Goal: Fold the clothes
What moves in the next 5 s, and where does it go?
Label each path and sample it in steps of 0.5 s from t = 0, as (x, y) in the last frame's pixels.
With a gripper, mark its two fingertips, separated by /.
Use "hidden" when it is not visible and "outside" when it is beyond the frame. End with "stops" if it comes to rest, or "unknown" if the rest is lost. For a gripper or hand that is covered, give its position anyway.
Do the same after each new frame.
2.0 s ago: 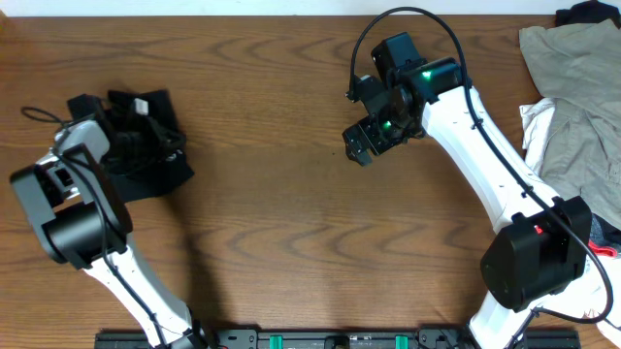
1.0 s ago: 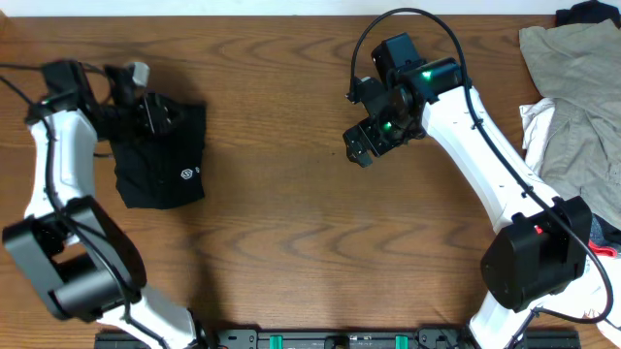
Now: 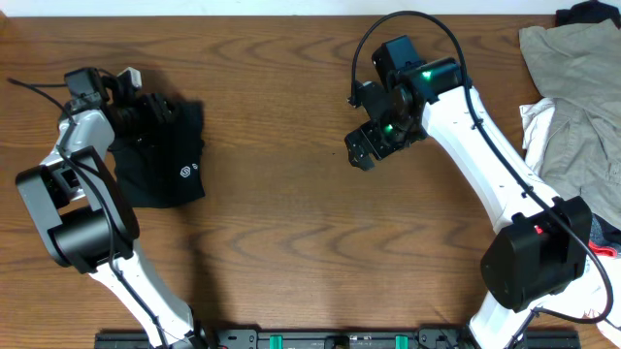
robot's left gripper: (161, 118)/(179, 108) (142, 133)/(162, 116) (130, 178)/(149, 158) (124, 163)/(144, 142) (179, 109)/(224, 104) (202, 128)/(249, 128) (182, 138)/(236, 142) (160, 175)/(221, 183) stops
robot's right gripper: (352, 161)/(390, 140) (352, 160)/(390, 139) (352, 160)/(390, 139) (350, 151)/(389, 130) (426, 96)/(474, 91) (473, 97)/(524, 100) (485, 116)/(543, 116) (490, 193)/(555, 193) (480, 231)/(543, 232) (492, 198)/(559, 197) (478, 183)/(546, 177)

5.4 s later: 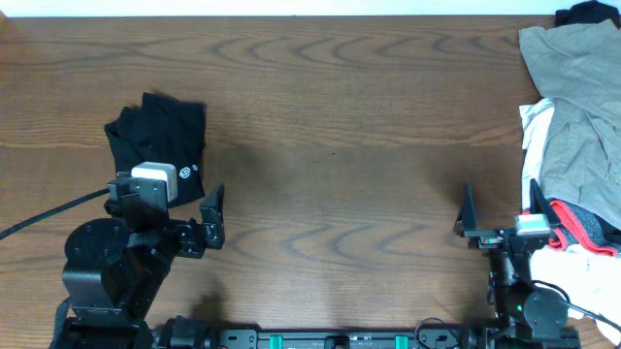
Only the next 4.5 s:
robot's left gripper: (160, 175)/(221, 183) (160, 175)/(221, 183) (160, 175)/(221, 183) (160, 176)/(221, 184) (133, 215)/(197, 213) (134, 214)/(196, 211) (138, 186)/(198, 182) (154, 191)/(209, 189) (160, 196)/(213, 196) (160, 196)/(213, 196)
robot's right gripper: (466, 184)/(528, 180) (453, 195)/(508, 191) stops

